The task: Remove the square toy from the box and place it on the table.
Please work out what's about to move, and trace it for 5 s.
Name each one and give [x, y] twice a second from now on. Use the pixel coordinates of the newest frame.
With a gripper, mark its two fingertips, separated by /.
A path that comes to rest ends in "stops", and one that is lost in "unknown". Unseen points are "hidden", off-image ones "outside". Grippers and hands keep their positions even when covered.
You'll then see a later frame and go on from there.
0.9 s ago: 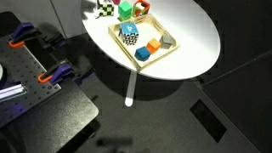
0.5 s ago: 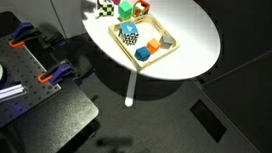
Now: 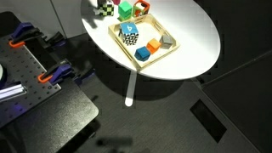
gripper: outside outside outside outside outside [135, 7]/outside [135, 21]/[126, 7] [134, 28]/[125, 15] [135, 33]/[127, 21] stops

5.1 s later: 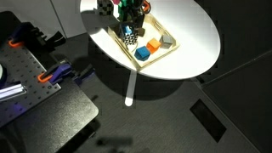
blue and black-white patterned toy cube: [129, 34] [129, 34] [128, 33] [126, 24] [121, 9] [115, 3] [111, 9] [108, 18] stops
gripper: [133, 33]/[125, 22] [133, 34]/[127, 26] [130, 30]/[128, 28] [129, 19]/[127, 17] [122, 1]/outside outside [114, 2]/outside [118, 5]/outside [120, 9]/outside [120, 9]/outside [112, 4]/outside

